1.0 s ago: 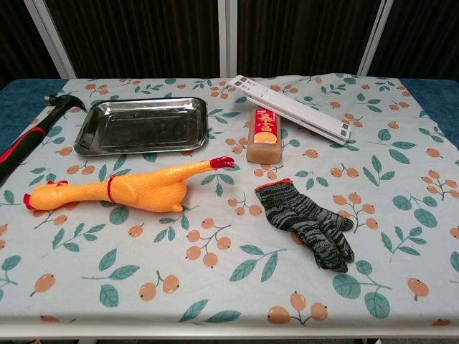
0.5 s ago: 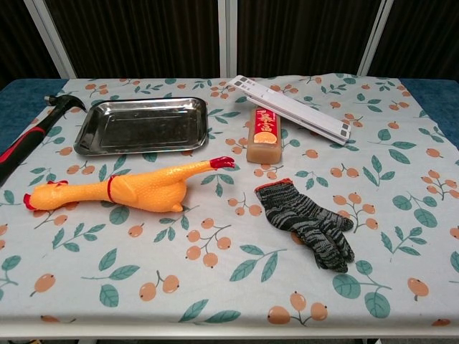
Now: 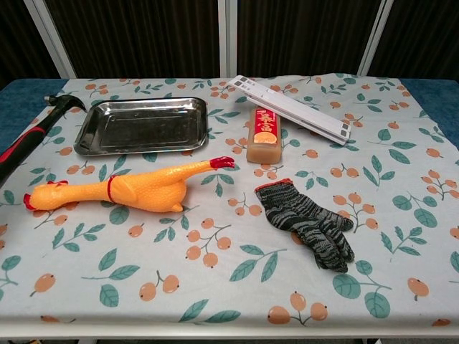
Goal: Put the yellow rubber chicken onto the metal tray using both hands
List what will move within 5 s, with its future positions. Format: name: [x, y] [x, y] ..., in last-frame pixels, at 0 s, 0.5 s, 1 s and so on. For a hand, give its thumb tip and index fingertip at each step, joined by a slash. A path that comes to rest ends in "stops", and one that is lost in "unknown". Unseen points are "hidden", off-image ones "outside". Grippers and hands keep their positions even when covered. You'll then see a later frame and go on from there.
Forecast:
yellow rubber chicken: [131, 188] [131, 188] [131, 188] [131, 186] [129, 171] [153, 126] [190, 83] [205, 75] [207, 70] [203, 70] [196, 58]
left robot hand: outside [62, 200]/[93, 138] [83, 204]/[103, 166] [95, 199]/[101, 182] [90, 182]/[92, 167] [107, 136]/[113, 116] [140, 97]/[143, 77] [156, 87]/[157, 67] [156, 78]/[157, 59] [154, 79]/[155, 59] [150, 69]/[149, 49]
right robot hand: outside outside outside outside outside outside [358, 97]/[351, 4] [286, 97]/[231, 16] [260, 93]/[226, 44] [251, 92]/[218, 42] [252, 86]/[216, 18]

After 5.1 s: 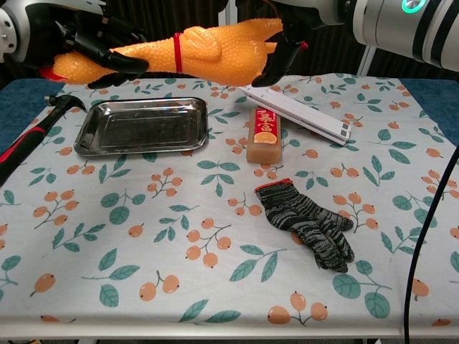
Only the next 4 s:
yellow rubber chicken: [194, 54] [193, 51] [193, 57] [194, 60] [173, 59] [146, 74] [138, 101] [135, 115] [134, 119]
left robot hand: [148, 65]/[147, 45] [148, 63]/[146, 43] [147, 70]/[147, 48] [147, 72]/[146, 51] [131, 71]/[130, 52] [116, 82]/[114, 65] [114, 105]/[114, 91] [112, 120]/[107, 84] outside
right robot hand: [252, 85]/[215, 10] [244, 92]/[218, 22] [235, 85]/[208, 24] [243, 90]/[217, 28] [277, 75]/[268, 13] [326, 62]/[333, 1] [363, 59]/[379, 2] [379, 62]/[400, 5] outside

